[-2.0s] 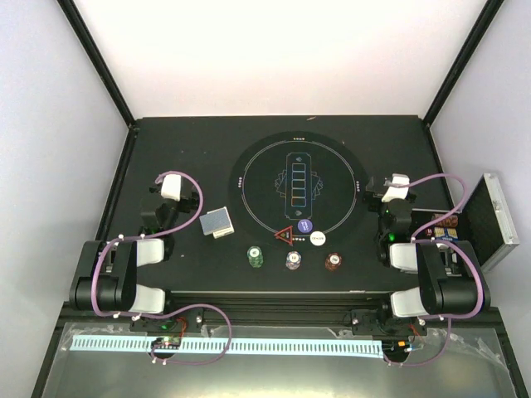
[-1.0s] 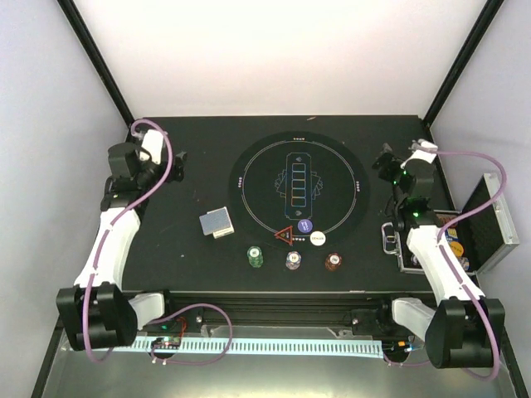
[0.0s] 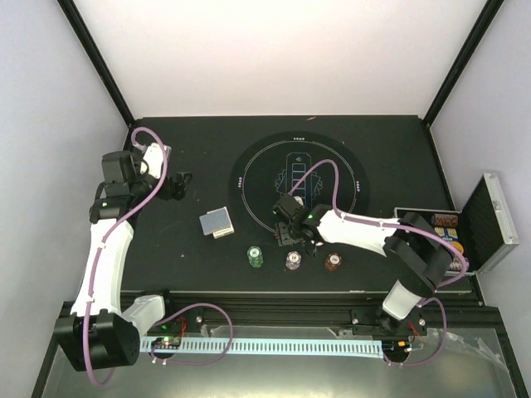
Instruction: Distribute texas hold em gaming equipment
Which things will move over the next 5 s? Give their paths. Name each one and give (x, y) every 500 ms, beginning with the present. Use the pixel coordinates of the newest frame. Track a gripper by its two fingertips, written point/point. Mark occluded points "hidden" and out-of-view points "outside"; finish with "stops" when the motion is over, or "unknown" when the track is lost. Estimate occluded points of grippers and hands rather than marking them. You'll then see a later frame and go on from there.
red triangular all-in marker: (285, 235) hidden hidden hidden hidden hidden hidden (241, 195) stops
robot's left gripper: (162, 167)/(190, 175) (160, 163)/(188, 170) (156, 160)/(185, 166) (155, 160)/(183, 165) (154, 160)/(181, 164) (154, 167)/(181, 169) (155, 174)/(182, 177) (155, 170)/(182, 174) (157, 166)/(183, 171) stops
robot's right gripper: (281, 235)/(300, 231) (279, 237)/(294, 234) (273, 233)/(286, 229) (274, 237)/(289, 232) (271, 231)/(280, 228) (249, 210)/(256, 206) (243, 203)/(257, 196) (287, 212)/(306, 206) (301, 231)/(317, 226) (301, 232)/(313, 229) (301, 221)/(310, 219)

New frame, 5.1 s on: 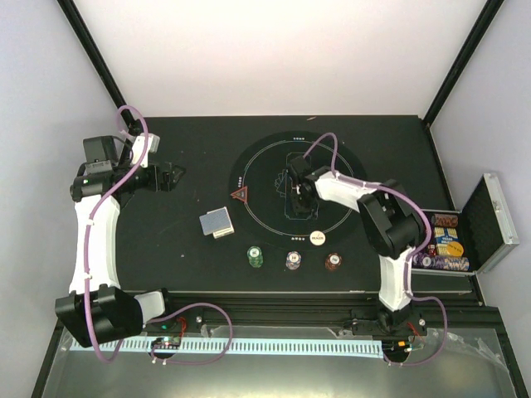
white dealer button: (318, 238) (318, 238) (318, 238) (318, 238) hidden hidden hidden hidden (337, 231) hidden hidden
robot's right gripper: (300, 209)/(308, 207) (297, 179)/(305, 178) (298, 161)/(305, 160) (302, 173)/(320, 171) (311, 235)/(328, 232) (306, 240)/(320, 237) (310, 237)/(320, 235) (324, 231)/(334, 229) (314, 220)/(328, 216) (250, 240)/(275, 226) (247, 263)/(267, 248)

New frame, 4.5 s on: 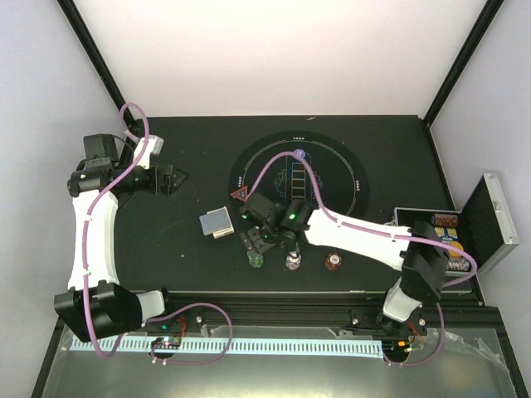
small stack of green chips: (255, 253) hidden hidden hidden hidden hidden hidden hidden hidden hidden (251, 197)
robot's left gripper: (164, 170)/(187, 175) (156, 175)/(181, 179) stops
robot's right gripper: (248, 243)/(272, 228) (248, 263)/(267, 248) (250, 263)/(263, 252) (249, 259)/(260, 250) (249, 259)/(260, 250) (250, 258)/(260, 250) (248, 251)/(258, 243) (250, 205)/(261, 199) (251, 201)/(261, 196) (247, 201)/(258, 196) (248, 196)/(267, 187)

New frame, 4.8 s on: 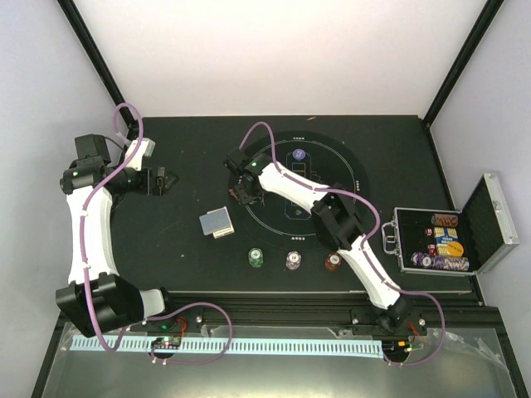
small stack of green chips: (256, 256) hidden hidden hidden hidden hidden hidden hidden (310, 162) stops
robot's right gripper: (246, 199)/(263, 191) (248, 237)/(271, 222) (245, 257)/(265, 243) (247, 258)/(262, 247) (248, 258)/(261, 249) (249, 257)/(260, 249) (252, 245)/(263, 238) (290, 175)/(302, 172) (308, 161)/(319, 160) (305, 161)/(317, 161) (298, 149)/(321, 147)

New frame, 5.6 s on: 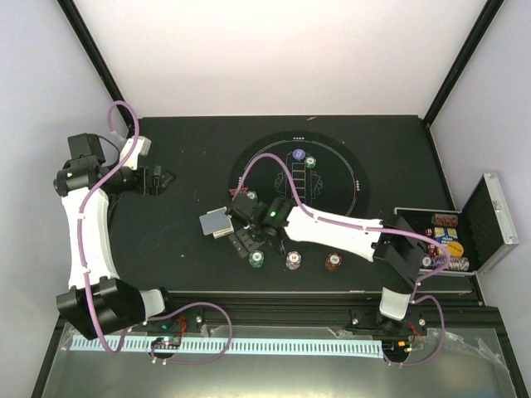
robot's right gripper: (239, 244)/(264, 227) (246, 263)/(267, 248) (249, 268)/(263, 256) (249, 264)/(263, 254) (248, 263)/(261, 252) (250, 262)/(260, 254) (252, 259)/(262, 251) (251, 256)/(262, 248) (264, 248)/(275, 241) (312, 224)/(324, 221) (316, 223)/(327, 220)

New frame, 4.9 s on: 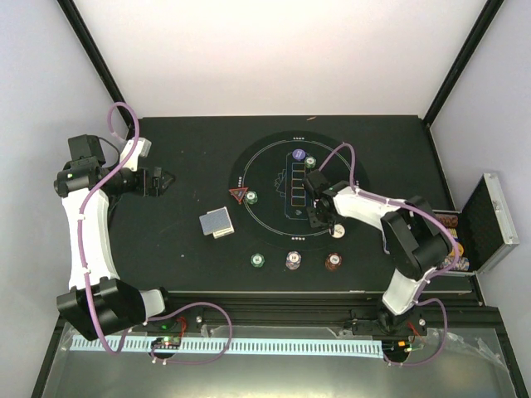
small stack of purple chips: (293, 259) (293, 259) (293, 259) (293, 259) hidden hidden hidden hidden hidden (251, 211) (251, 211)
robot's right gripper: (316, 222)/(328, 219) (314, 223)/(329, 220) (294, 214)/(315, 208) (278, 254)/(300, 244) (283, 260)/(301, 252) (286, 259)/(297, 253) (285, 255)/(296, 250) (258, 231)/(269, 225) (243, 206)/(254, 202) (244, 211)/(255, 207) (246, 208)/(264, 200)

